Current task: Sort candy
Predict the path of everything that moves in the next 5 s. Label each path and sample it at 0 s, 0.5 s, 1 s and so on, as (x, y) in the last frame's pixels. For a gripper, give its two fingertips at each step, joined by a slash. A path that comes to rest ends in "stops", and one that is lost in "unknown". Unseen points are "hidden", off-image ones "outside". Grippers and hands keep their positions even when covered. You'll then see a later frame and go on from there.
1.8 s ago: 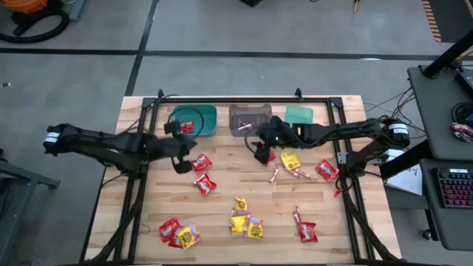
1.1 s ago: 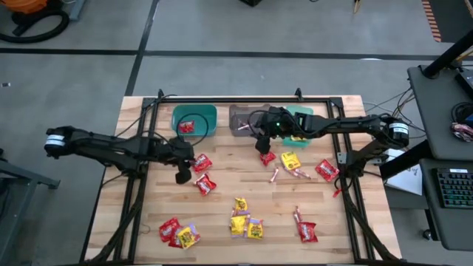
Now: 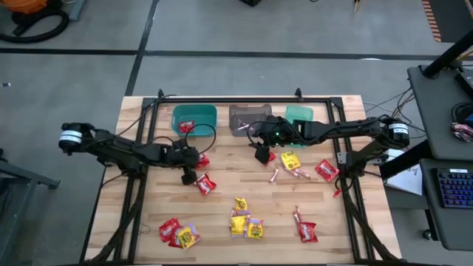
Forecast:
red candy packet: (199, 162) (201, 137) (197, 114) (198, 120) stops
pink candy roll: (274, 175) (274, 175) (274, 175) (274, 175) (274, 175) hidden hidden hidden hidden hidden (254, 155)
robot's left gripper: (196, 162)/(196, 162) (198, 138)/(198, 138) (194, 116)/(194, 116) (192, 117)/(195, 120) (203, 129)/(206, 135) (206, 133)/(209, 139) (208, 135)/(211, 141) (208, 135)/(211, 141) (208, 135)/(211, 141) (207, 133)/(210, 139) (210, 140)/(213, 146)
robot's right gripper: (249, 144)/(252, 137) (248, 144)/(251, 137) (248, 144)/(251, 137) (249, 146)/(253, 139) (260, 169)/(265, 164) (274, 173)/(279, 169) (274, 177)/(280, 174) (273, 175)/(280, 173) (271, 176)/(277, 175) (270, 176)/(271, 176) (251, 144)/(252, 143)

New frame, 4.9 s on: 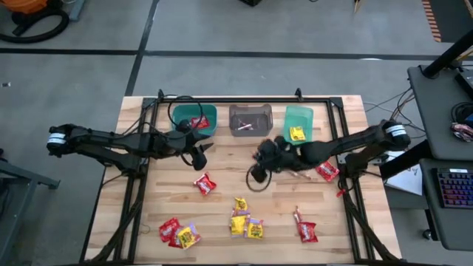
pink candy roll: (254, 155) hidden hidden (259, 116) stops
robot's left gripper: (210, 138)/(213, 144) (210, 152)/(213, 158) (207, 156)/(210, 162) (192, 185)/(195, 189) (186, 206)/(188, 212) (185, 200)/(187, 209) (168, 218)/(167, 228) (169, 222)/(170, 232) (167, 222)/(170, 231) (168, 218)/(170, 227) (168, 217)/(171, 223)
robot's right gripper: (253, 154)/(254, 153) (256, 115)/(259, 113) (251, 119)/(257, 115) (244, 147)/(248, 141) (243, 152)/(247, 146) stops

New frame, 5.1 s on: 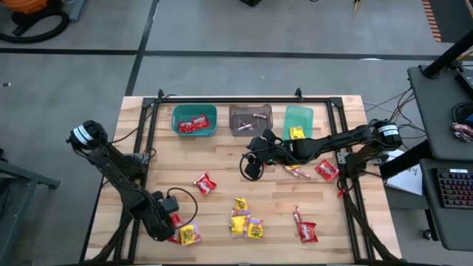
red candy packet: (171, 222) (172, 218) (173, 208) (180, 183) (187, 158) (194, 128) (193, 117) (190, 119) stops
robot's left gripper: (168, 217)/(170, 222) (169, 214)/(169, 214) (171, 205)/(171, 205) (182, 181)/(182, 181) (188, 159)/(188, 159) (191, 120)/(191, 120) (187, 115)/(187, 115) (183, 115)/(186, 118) (188, 110)/(191, 113) (207, 137)/(209, 141) (207, 135)/(208, 140)
robot's right gripper: (243, 155)/(246, 148) (243, 155)/(246, 148) (243, 155)/(246, 148) (243, 155)/(246, 148) (243, 157)/(246, 150) (243, 157)/(246, 151) (243, 158)/(246, 152) (244, 158)/(247, 152) (244, 161)/(247, 155) (268, 183)/(272, 179) (290, 172)/(294, 168)

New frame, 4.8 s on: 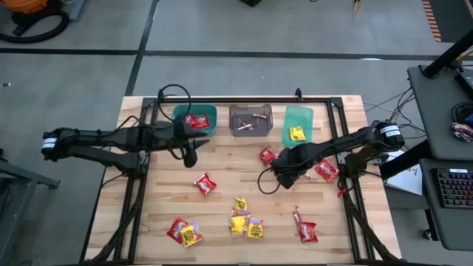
pink candy roll: hidden hidden hidden hidden hidden (256, 146) (258, 116) (257, 120) stops
robot's left gripper: (207, 135)/(208, 140) (207, 135)/(208, 140) (207, 135)/(208, 139) (208, 135)/(209, 140) (210, 137)/(211, 142) (212, 135)/(214, 140) (212, 135)/(214, 140) (212, 136)/(213, 140) (209, 147)/(210, 152) (196, 177)/(197, 181) (194, 188)/(195, 192)
robot's right gripper: (293, 172)/(297, 168) (290, 175)/(294, 171) (289, 178)/(293, 174) (289, 177)/(290, 177) (279, 177)/(279, 177) (249, 140)/(249, 140) (259, 114)/(259, 114) (256, 115)/(261, 110) (248, 148)/(250, 143) (251, 174)/(252, 167) (251, 172)/(251, 165)

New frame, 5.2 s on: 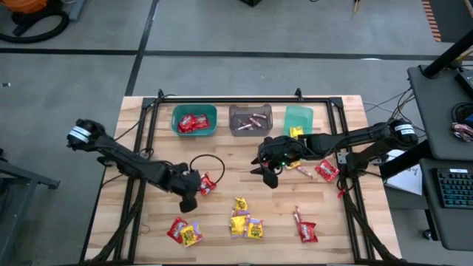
red candy packet: (205, 184) (205, 184) (205, 184) (205, 185) (206, 180) (199, 144) (192, 114) (195, 118) stops
robot's left gripper: (194, 188)/(195, 193) (196, 184)/(197, 188) (202, 180)/(202, 185) (203, 183)/(203, 185) (204, 184)/(204, 184) (196, 142)/(196, 142) (190, 112)/(190, 112) (191, 114)/(193, 116) (200, 139)/(203, 142) (200, 171)/(201, 175) (198, 174)/(200, 182)
robot's right gripper: (251, 172)/(251, 165) (250, 174)/(250, 167) (249, 174)/(250, 167) (249, 173)/(250, 166) (249, 173)/(250, 166) (246, 171)/(247, 164) (245, 167)/(246, 159) (245, 164)/(247, 157) (246, 164)/(248, 158) (257, 171)/(261, 166) (265, 180)/(268, 174)

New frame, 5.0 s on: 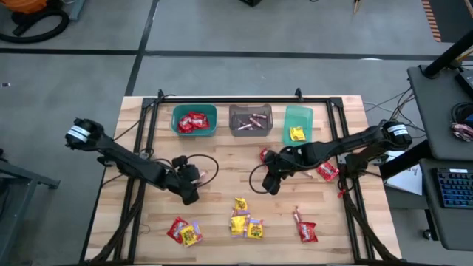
pink candy roll: (200, 178) (200, 178) (207, 179) (217, 180) (226, 181) (230, 173) (236, 145) (252, 112) (254, 116) stops
robot's left gripper: (198, 174)/(200, 182) (197, 176)/(199, 181) (204, 179)/(204, 180) (222, 182)/(222, 182) (226, 181)/(226, 182) (228, 173)/(229, 176) (223, 159)/(225, 165) (215, 144)/(219, 150) (216, 162)/(218, 168) (215, 174)/(216, 180) (206, 183)/(206, 189)
robot's right gripper: (265, 180)/(268, 174) (261, 173)/(265, 167) (245, 178)/(247, 171) (231, 183)/(232, 174) (227, 181)/(228, 172) (227, 175)/(227, 173) (238, 135)/(238, 134) (250, 109)/(253, 106) (243, 122)/(248, 115) (254, 158)/(259, 152) (264, 165)/(270, 159)

